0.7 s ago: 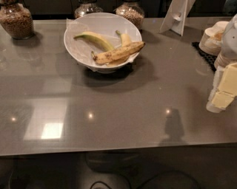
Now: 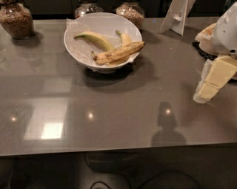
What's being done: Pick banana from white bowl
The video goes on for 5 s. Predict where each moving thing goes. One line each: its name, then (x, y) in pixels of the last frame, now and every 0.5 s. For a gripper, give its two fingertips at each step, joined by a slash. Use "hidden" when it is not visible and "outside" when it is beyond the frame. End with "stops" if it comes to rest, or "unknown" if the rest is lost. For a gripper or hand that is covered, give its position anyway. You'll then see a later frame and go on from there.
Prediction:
robot gripper: (199, 100)/(197, 38) (163, 76)/(166, 21) (128, 52)/(136, 4) (127, 54)/(132, 4) (123, 54)/(123, 9) (117, 53)/(113, 20) (116, 56)/(111, 29) (117, 60)/(113, 35) (119, 60)/(116, 42) (121, 63)/(118, 46) (120, 62)/(117, 47)

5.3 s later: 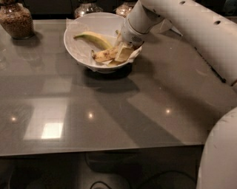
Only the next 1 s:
brown-spotted ripe banana: (118, 52) (117, 47) (120, 42)
robot gripper: (118, 61)/(116, 46) (118, 57)/(116, 41) (124, 51)/(121, 35)

